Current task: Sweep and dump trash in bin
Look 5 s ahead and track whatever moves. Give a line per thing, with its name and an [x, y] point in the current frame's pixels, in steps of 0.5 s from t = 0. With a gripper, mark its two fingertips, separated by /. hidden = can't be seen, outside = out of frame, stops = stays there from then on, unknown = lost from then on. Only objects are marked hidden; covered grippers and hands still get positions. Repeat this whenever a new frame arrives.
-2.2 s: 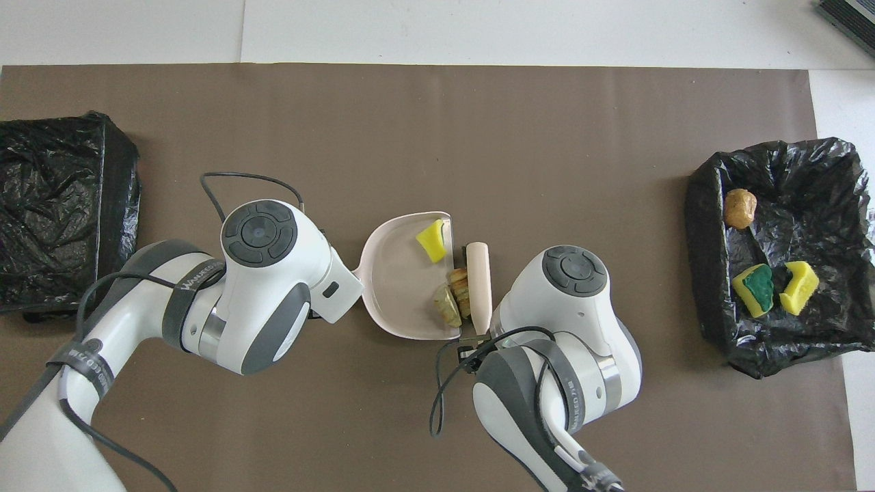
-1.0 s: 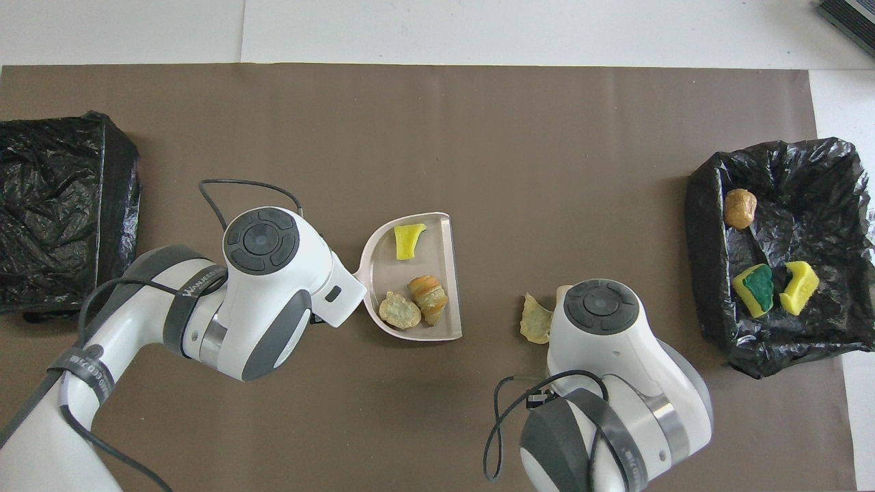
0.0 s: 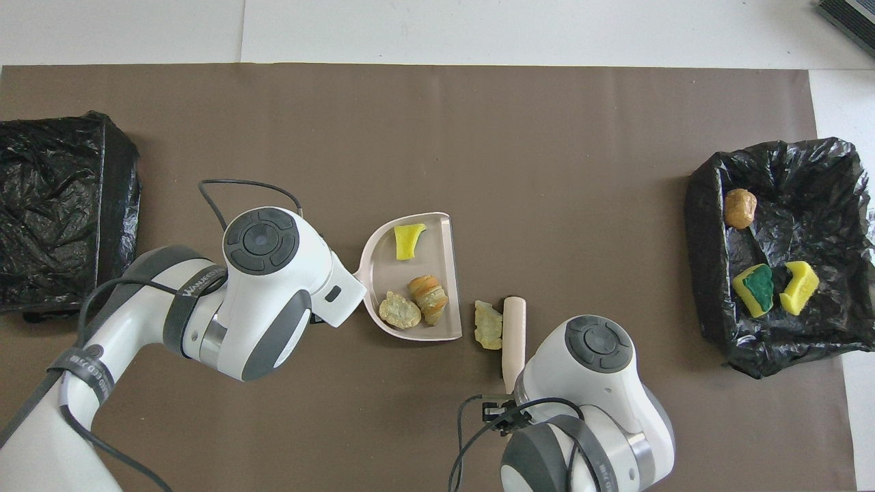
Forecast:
beige dustpan: [398, 277] [395, 277] [395, 276] [393, 276] [355, 254] [304, 233] [115, 231] [15, 237] [4, 242] [2, 245] [4, 236]
beige hand brush: [513, 381] [451, 374] [431, 366] [458, 366] [469, 385] [462, 406] [460, 412] [455, 414] stops
yellow sponge piece: [407, 241] [407, 241] [413, 234] [412, 233] [373, 210] [323, 187] [121, 180] hidden hidden hidden hidden
pale round food lump: [399, 312] [388, 296] [386, 283] [385, 282] [344, 260] [291, 239] [93, 245] hidden hidden hidden hidden
striped croissant piece: [428, 298] [422, 286] [427, 271] [426, 272] [387, 252] [336, 231] [143, 229] [20, 225] [2, 203] [33, 211] [51, 216]
tapered croissant piece: [488, 325] [429, 319] [412, 310] [413, 310] [376, 290] [326, 270] [136, 274] [17, 257] hidden [19, 254] [26, 250]
robot's left gripper: [328, 292]/[326, 275] [327, 291]/[326, 274] [327, 292]/[325, 274] [325, 290]/[323, 273] [279, 267]/[277, 250] [150, 244]/[149, 224] outside outside outside outside outside
robot's right gripper: [523, 431]/[508, 430] [448, 422]/[434, 421] [448, 419]/[434, 419] [487, 429]/[471, 429] [492, 446]/[475, 445] [467, 469]/[452, 469] [470, 468]/[456, 467] [463, 468]/[448, 468] [473, 468]/[439, 468] [484, 434]/[427, 434] [559, 363]/[496, 357]

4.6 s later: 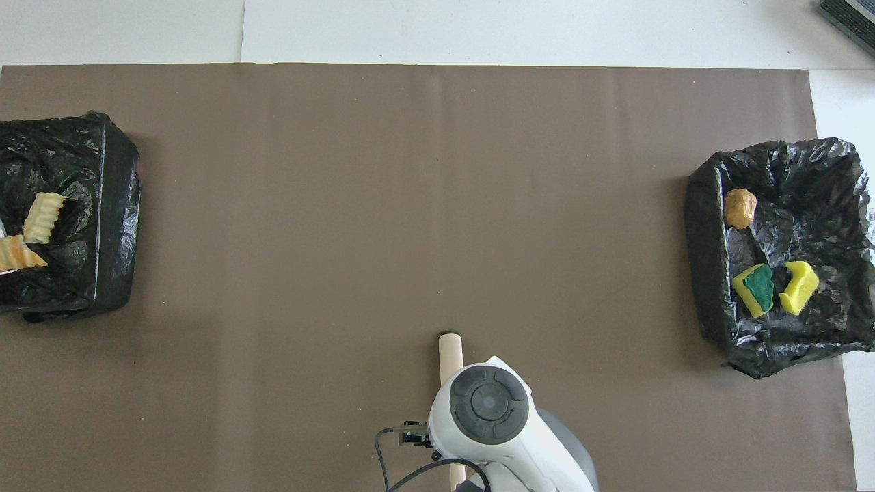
beige dustpan: [1, 246] [5, 232] [9, 217] [58, 159] [212, 137] [345, 150] [389, 155] [425, 176] [438, 188] stops
striped croissant piece: [44, 216] [54, 217] [64, 217] stops
tapered croissant piece: [19, 254] [29, 248] [38, 242] stops
robot's left gripper: outside outside outside [24, 213]/[6, 197] [219, 202]/[199, 194] [345, 214]/[326, 212] [402, 213]/[384, 214] [436, 231]/[418, 232] [451, 241]/[433, 242] [458, 231]/[411, 235] [377, 205]/[322, 205]
robot's right gripper: [500, 418]/[441, 418] [583, 342]/[519, 334] [706, 269]/[637, 266] [816, 245]/[740, 237] outside/[803, 246] outside/[812, 245] outside/[814, 245] outside/[806, 246] outside/[806, 246] outside/[808, 245] outside/[797, 246]

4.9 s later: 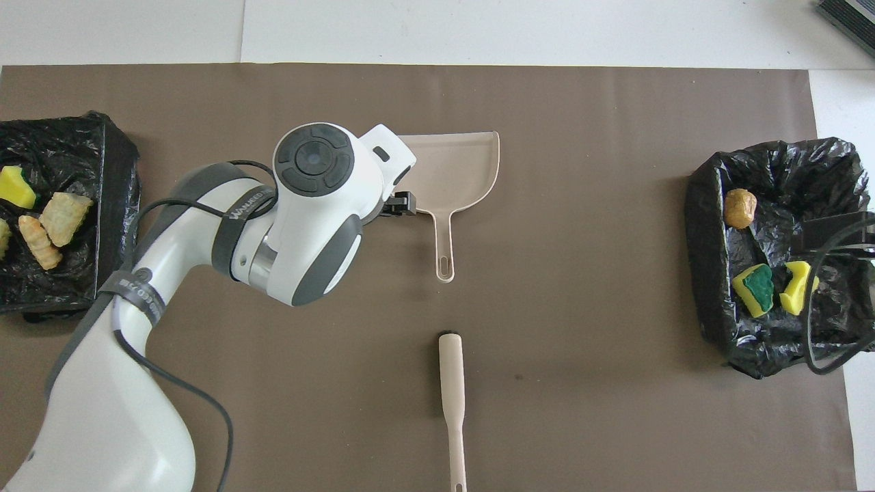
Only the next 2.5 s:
robot's left gripper: [391, 208]/[337, 208] [260, 181]/[193, 176] [120, 209]/[36, 198] [78, 213]/outside [69, 216]/outside [64, 218]/outside

